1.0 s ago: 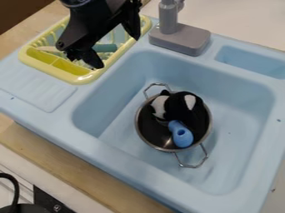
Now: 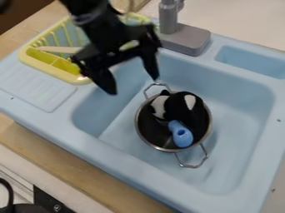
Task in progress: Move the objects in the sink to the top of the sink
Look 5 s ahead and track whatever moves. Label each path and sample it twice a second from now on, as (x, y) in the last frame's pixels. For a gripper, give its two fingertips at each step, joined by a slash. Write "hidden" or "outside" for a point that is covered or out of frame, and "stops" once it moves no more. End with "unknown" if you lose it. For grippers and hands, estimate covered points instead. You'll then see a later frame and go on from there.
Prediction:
steel pot with handles: (174, 123) (174, 123) (174, 123) (174, 123) (174, 123) (171, 123) (171, 124) (173, 123) (179, 114) (201, 94) (229, 66)
black and white plush toy: (178, 107) (178, 107) (178, 107) (179, 107) (183, 108) (183, 108) (183, 109) (185, 108) (192, 99) (213, 78) (240, 51)
blue plastic toy: (181, 134) (181, 134) (181, 134) (181, 134) (182, 134) (175, 134) (178, 135) (181, 134) (188, 125) (209, 104) (237, 76)
black robot gripper: (114, 94)/(156, 79) (114, 109)/(156, 100) (112, 120)/(154, 115) (111, 126)/(151, 123) (115, 135)/(155, 133) (130, 135)/(143, 132) (133, 135)/(143, 132) (135, 133)/(143, 130) (140, 124)/(148, 121) (160, 106)/(168, 103) (189, 81)/(197, 77)

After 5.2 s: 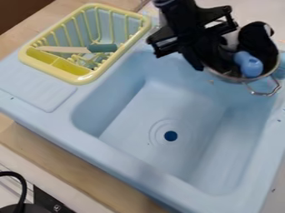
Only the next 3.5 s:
steel pot with handles: (240, 54) (253, 47) (255, 45) (254, 44) (252, 46) (250, 47) stops
black and white plush toy: (251, 40) (263, 33) (265, 31) (263, 29) (261, 30) (258, 30) stops
blue plastic toy: (248, 64) (263, 56) (265, 53) (263, 51) (262, 50) stops
black robot gripper: (200, 70)/(208, 66) (215, 67)/(222, 63) (218, 64)/(225, 60) (215, 65)/(226, 59) (210, 68)/(230, 58) (198, 74)/(236, 56) (191, 68)/(235, 54) (185, 54)/(232, 41)

